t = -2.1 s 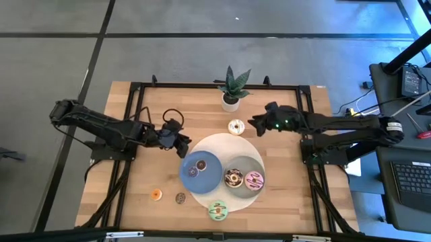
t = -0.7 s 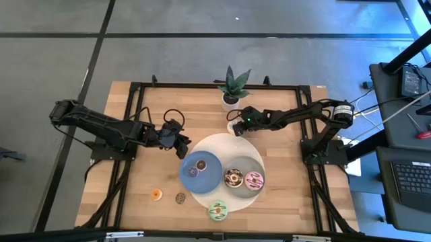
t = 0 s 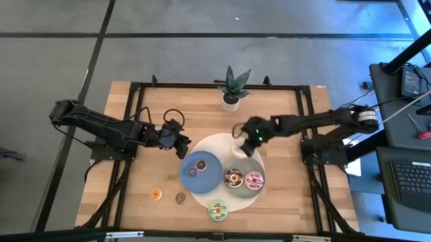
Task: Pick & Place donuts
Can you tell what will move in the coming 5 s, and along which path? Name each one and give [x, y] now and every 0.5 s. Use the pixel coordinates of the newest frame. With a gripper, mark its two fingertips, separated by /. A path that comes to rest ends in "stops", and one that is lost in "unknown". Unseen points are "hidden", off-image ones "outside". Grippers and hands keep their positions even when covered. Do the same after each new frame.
white sprinkled donut: [240, 149] [244, 167] stops
robot's left gripper: [189, 138]/[191, 141] [189, 138]/[191, 140] [189, 139]/[191, 141] [189, 139]/[191, 141] [189, 142]/[191, 145] [178, 162]/[179, 165] [160, 177]/[162, 179] [158, 184]/[161, 186] [150, 191]/[153, 193] [154, 195]/[156, 198] [154, 196]/[156, 197]
robot's right gripper: [241, 148]/[242, 146] [247, 165]/[248, 163] [247, 166]/[249, 164] [246, 167]/[250, 162] [246, 165]/[251, 160] [248, 157]/[253, 153] [247, 153]/[252, 148] [247, 149]/[252, 145] stops

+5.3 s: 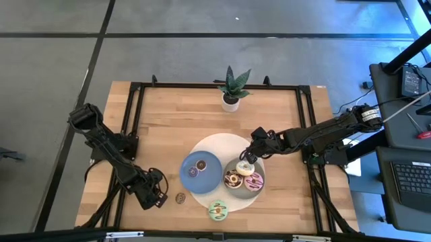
small orange donut: hidden hidden [187, 178] [200, 176] [203, 178] [204, 178] hidden hidden hidden hidden hidden
robot's left gripper: [155, 196]/[155, 197] [158, 197]/[158, 197] [178, 180]/[178, 180] [199, 170]/[199, 171] [201, 175]/[201, 175] [200, 175]/[201, 176] [202, 175]/[203, 176] [214, 178]/[214, 179] [213, 178]/[214, 179] [212, 174]/[212, 175] [205, 175]/[205, 176]

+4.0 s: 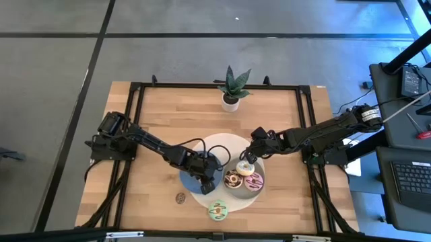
robot's left gripper: [213, 178]/[214, 179] [212, 174]/[212, 175] [205, 175]/[205, 176] [205, 172]/[205, 173] [195, 178]/[195, 179] [186, 181]/[186, 182] [178, 187]/[180, 192] [176, 193]/[176, 200] [178, 194]/[180, 197] [178, 197]/[178, 197] [181, 184]/[181, 184]

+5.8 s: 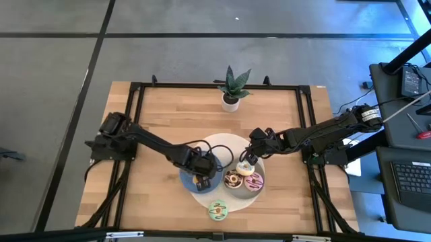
robot's left gripper: [206, 172]/[206, 172] [206, 172]/[206, 173] [206, 171]/[207, 173] [206, 170]/[207, 173] [202, 170]/[204, 176] [201, 167]/[203, 172] [203, 170]/[201, 177] [184, 183]/[180, 188] [175, 197]/[170, 202] stops
robot's right gripper: [246, 148]/[251, 143] [246, 148]/[251, 143] [246, 148]/[251, 143] [246, 148]/[251, 143] [246, 148]/[251, 143] [237, 150]/[240, 142] [228, 166]/[229, 158] [215, 200]/[216, 193] [216, 204]/[218, 201] [213, 208]/[220, 201] [217, 208]/[226, 202]

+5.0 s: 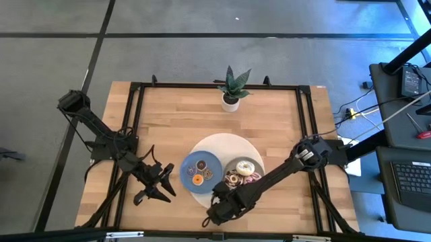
robot's left gripper: [175, 196]/[170, 202] [176, 196]/[171, 201] [176, 196]/[172, 201] [176, 195]/[172, 200] [177, 194]/[173, 200] [177, 193]/[173, 199] [178, 193]/[173, 199] [178, 192]/[174, 197] [178, 192]/[174, 197] [182, 184]/[179, 190] [193, 161]/[191, 166]
robot's right gripper: [217, 208]/[226, 202] [219, 209]/[227, 202] [220, 210]/[227, 205] [226, 206]/[228, 204] [238, 188]/[241, 185] [245, 186]/[248, 184] [244, 188]/[246, 185] [243, 190]/[248, 183] [241, 189]/[248, 181] [225, 190]/[228, 179] [225, 181]/[224, 170]

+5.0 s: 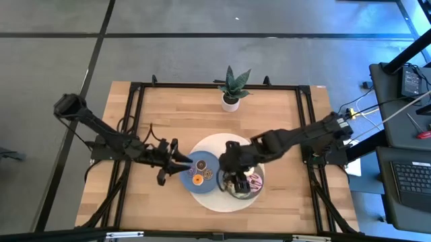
robot's left gripper: [192, 162]/[191, 168] [193, 154]/[191, 160] [183, 143]/[181, 148] [178, 136]/[176, 140] [175, 130]/[174, 134] [176, 128]/[176, 131] [173, 123]/[173, 128] [167, 118]/[168, 121] stops
robot's right gripper: [225, 181]/[223, 170] [246, 172]/[244, 162] [263, 163]/[260, 155] [274, 155]/[270, 147] [279, 150]/[275, 142] [277, 149]/[274, 140] [276, 148]/[273, 139] [274, 147]/[272, 138] [271, 140]/[272, 132] [272, 131]/[275, 123] [272, 131]/[275, 123]

